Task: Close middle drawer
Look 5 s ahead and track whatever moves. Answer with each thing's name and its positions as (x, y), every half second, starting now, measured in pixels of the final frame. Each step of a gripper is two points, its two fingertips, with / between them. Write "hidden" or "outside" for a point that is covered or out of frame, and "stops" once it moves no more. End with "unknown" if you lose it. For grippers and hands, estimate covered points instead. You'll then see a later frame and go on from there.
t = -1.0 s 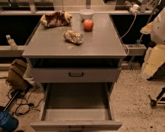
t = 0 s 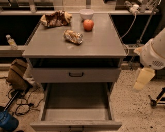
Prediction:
robot gripper: (134, 51)/(136, 90) (132, 49)/(132, 89) (127, 60)/(125, 98) (121, 74)/(116, 110) (118, 84)/(113, 119) (115, 93)/(109, 129) (113, 105)/(107, 131) (112, 108)/(106, 131) (106, 115)/(102, 131) (102, 121)/(99, 131) (102, 123)/(98, 131)

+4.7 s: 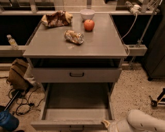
gray middle drawer: (77, 106) (77, 107) (77, 107) (77, 106) (77, 105) (77, 101) (77, 99) (77, 97) (78, 91) (78, 91) (78, 89)
robot gripper: (102, 121)/(99, 131) (102, 124)/(98, 131) (101, 126)/(98, 131) (100, 127)/(97, 131) (99, 127)/(96, 131) (99, 121)/(96, 131) (99, 119)/(96, 131) (98, 114)/(95, 131) (94, 103)/(94, 128) (93, 101)/(93, 126) (94, 96)/(93, 120)

